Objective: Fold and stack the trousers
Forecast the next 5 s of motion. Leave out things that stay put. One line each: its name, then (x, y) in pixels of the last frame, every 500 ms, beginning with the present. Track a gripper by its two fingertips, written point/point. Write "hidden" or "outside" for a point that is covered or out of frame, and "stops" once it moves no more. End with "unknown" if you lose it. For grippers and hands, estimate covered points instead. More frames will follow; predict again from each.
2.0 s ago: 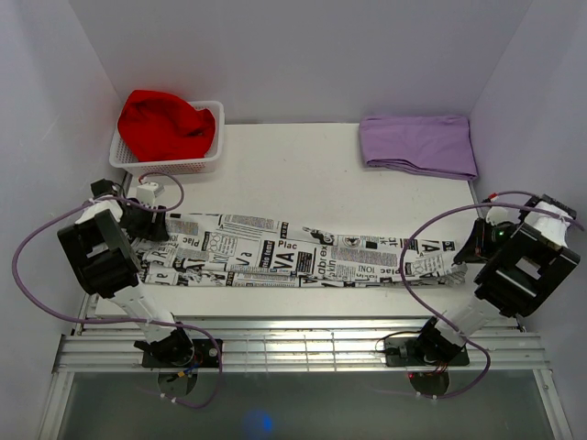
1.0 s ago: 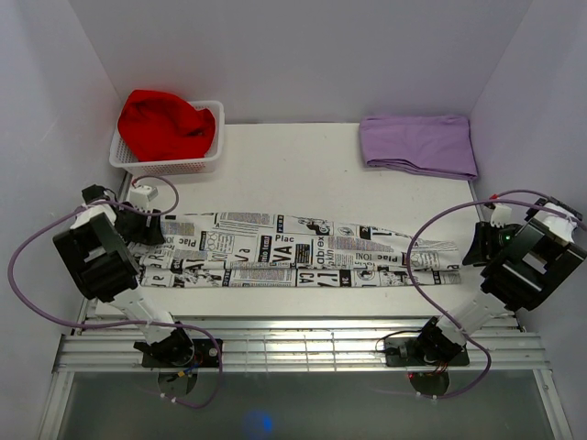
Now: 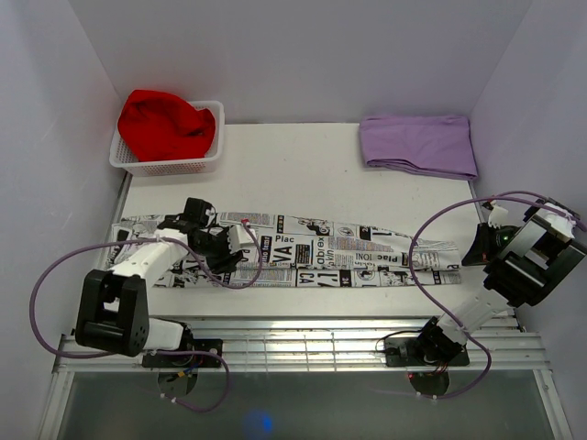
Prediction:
newspaper-print trousers: (276, 252) (276, 252) (276, 252) (276, 252) (275, 255) (273, 261) (273, 261) (273, 261) (273, 261) (275, 261) (278, 267)
robot's left gripper: (233, 255)/(236, 269) (237, 259)/(239, 271) (238, 264)/(238, 266) (237, 257)/(237, 257) (232, 259)/(232, 259) (230, 282)/(230, 282) (233, 285)/(233, 285) (234, 285)/(234, 285) (235, 283)/(235, 283) (234, 269)/(234, 269) (234, 296)/(234, 296)
robot's right gripper: (462, 264)/(462, 264) (462, 263)/(462, 263) (462, 263)/(462, 263) (467, 255)/(467, 255) (473, 249)/(473, 249) (458, 264)/(470, 267) (443, 279)/(454, 282) (440, 274)/(450, 277) (449, 265)/(450, 265) (462, 251)/(463, 252) (461, 277)/(462, 277)

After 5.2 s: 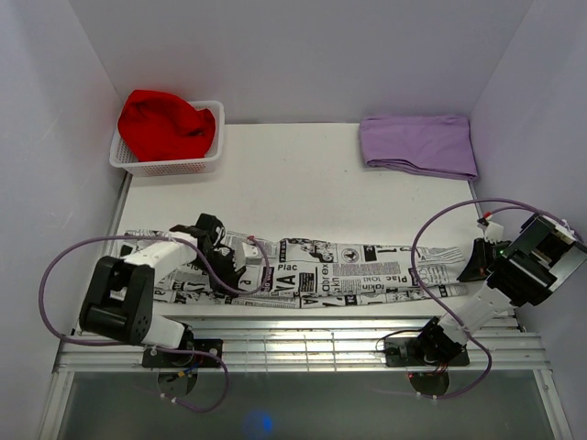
newspaper-print trousers: (280, 270) (282, 249) (288, 245) (288, 247) (288, 248) (289, 248) (293, 247) (297, 246) (304, 243) (316, 237) (320, 237)
robot's left gripper: (237, 295)/(237, 295) (249, 262)/(249, 262) (244, 245)/(244, 245) (243, 267)/(246, 274) (240, 234)/(247, 251) (212, 218)/(227, 228) (189, 232)/(206, 234) (143, 245)/(163, 244) (153, 261)/(168, 259) (164, 242)/(179, 238) (166, 240)/(177, 235)
robot's right gripper: (461, 279)/(461, 279) (465, 252)/(465, 252) (474, 236)/(474, 236) (465, 261)/(466, 261) (467, 255)/(478, 258) (455, 252)/(465, 255) (465, 241)/(465, 241) (473, 252)/(475, 252) (452, 229)/(478, 223) (329, 216)/(336, 198) (270, 242)/(271, 225)

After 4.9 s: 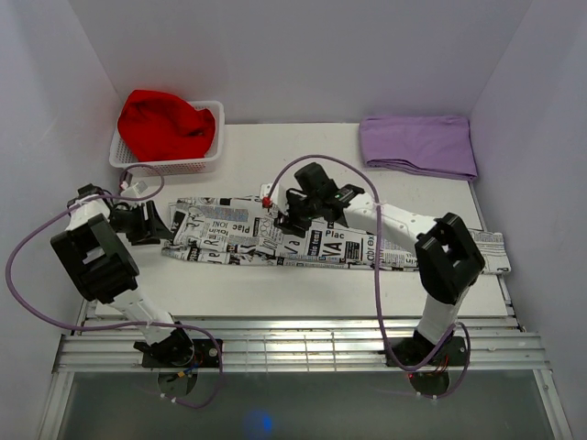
robot's left gripper: (161, 241)/(173, 236) (172, 242)/(181, 236) (172, 243)/(180, 236) (161, 247)/(171, 238) (166, 247)/(173, 240) (171, 239)/(171, 239) (159, 230)/(159, 230) (162, 260)/(162, 260) (159, 250)/(159, 250) (158, 237)/(158, 237) (149, 236)/(149, 236)
robot's right gripper: (284, 232)/(286, 215) (257, 247)/(257, 230) (258, 255)/(257, 235) (258, 245)/(258, 244) (258, 244)/(258, 244) (258, 244)/(258, 244) (256, 239)/(256, 239) (256, 260)/(256, 260) (253, 261)/(252, 241) (241, 265)/(239, 246) (250, 261)/(250, 260)

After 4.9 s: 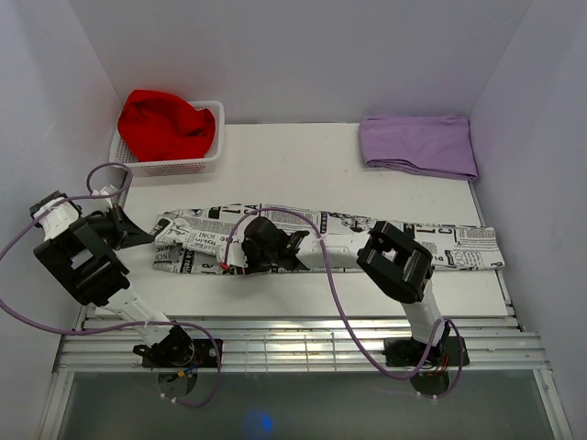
newspaper-print trousers: (315, 242) (311, 243) (309, 247) (309, 248) (309, 254) (310, 253) (312, 251) (312, 253) (314, 259) stops
robot's left gripper: (152, 238)/(152, 238) (147, 234)/(147, 234) (151, 273)/(151, 273) (127, 267)/(142, 258) (150, 250)/(169, 243) (168, 244)/(168, 244) (166, 241)/(167, 242) (145, 183)/(162, 192) (204, 209)/(214, 217) (215, 234)/(217, 236) (215, 233)/(215, 233)
robot's right gripper: (249, 266)/(248, 256) (250, 257)/(250, 257) (253, 265)/(253, 265) (253, 278)/(251, 266) (263, 261)/(263, 235) (261, 201)/(269, 188) (244, 219)/(248, 215) (247, 231)/(247, 231) (251, 252)/(251, 252) (250, 250)/(250, 250) (244, 248)/(250, 236)

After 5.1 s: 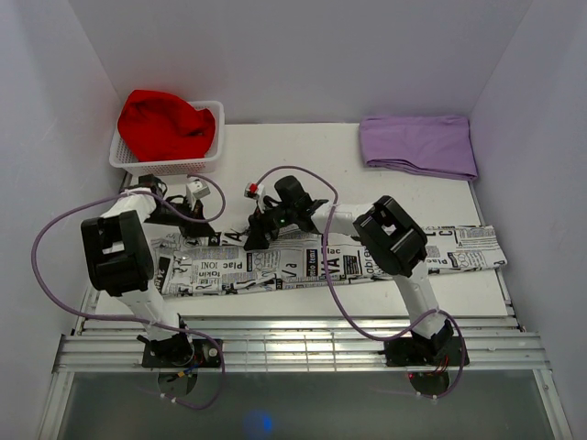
newspaper-print trousers: (314, 259) (312, 259) (312, 259) (311, 257) (303, 249) (289, 239) stops
robot's left gripper: (215, 233)/(215, 233) (215, 232)/(215, 232) (215, 231)/(215, 231) (213, 232)/(213, 232) (196, 205)/(198, 206) (224, 213)/(230, 229) (246, 246)/(249, 261) (247, 250)/(248, 258) (244, 259)/(244, 259) (240, 271)/(240, 277) (193, 218)/(208, 232)
robot's right gripper: (244, 248)/(250, 236) (239, 234)/(246, 230) (232, 235)/(235, 235) (234, 213)/(237, 213) (268, 212)/(272, 206) (360, 232)/(365, 225) (399, 260)/(402, 251) (403, 259)/(404, 257) (404, 257)/(404, 257) (407, 256)/(407, 255) (411, 236)/(419, 221)

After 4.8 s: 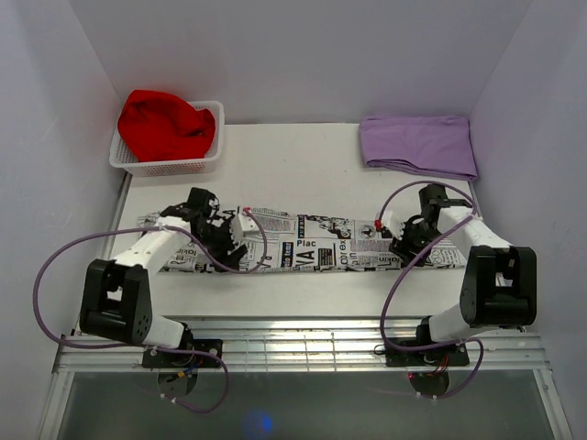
newspaper-print trousers: (289, 243) (291, 242) (284, 238) (283, 238) (286, 238) (309, 237) (301, 236) (285, 236) (276, 236) (271, 236) (271, 236)
robot's left gripper: (234, 250)/(239, 269) (175, 243)/(194, 247) (155, 237)/(176, 235) (161, 229)/(185, 232) (161, 223)/(185, 226) (158, 219)/(183, 223) (164, 232)/(188, 234) (167, 246)/(191, 247) (167, 247)/(191, 248) (169, 246)/(193, 247) (203, 215)/(218, 224)
robot's right gripper: (407, 265)/(411, 250) (405, 245)/(416, 235) (415, 241)/(434, 233) (454, 253)/(473, 255) (444, 251)/(444, 251) (486, 229)/(486, 229) (405, 205)/(406, 205) (325, 215)/(325, 215) (295, 227)/(295, 228) (279, 226)/(291, 227) (356, 232)/(359, 231)

